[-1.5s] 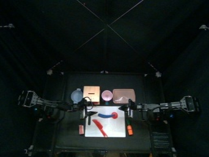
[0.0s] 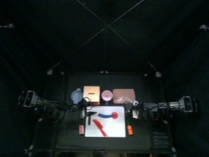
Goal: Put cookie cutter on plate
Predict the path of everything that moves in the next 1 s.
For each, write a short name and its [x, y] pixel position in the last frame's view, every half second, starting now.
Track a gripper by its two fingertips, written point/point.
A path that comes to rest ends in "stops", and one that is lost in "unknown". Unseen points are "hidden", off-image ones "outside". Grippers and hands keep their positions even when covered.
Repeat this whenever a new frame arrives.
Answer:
right gripper: [125, 111]/[125, 110] [123, 105]/[123, 104] [118, 99]/[119, 97]

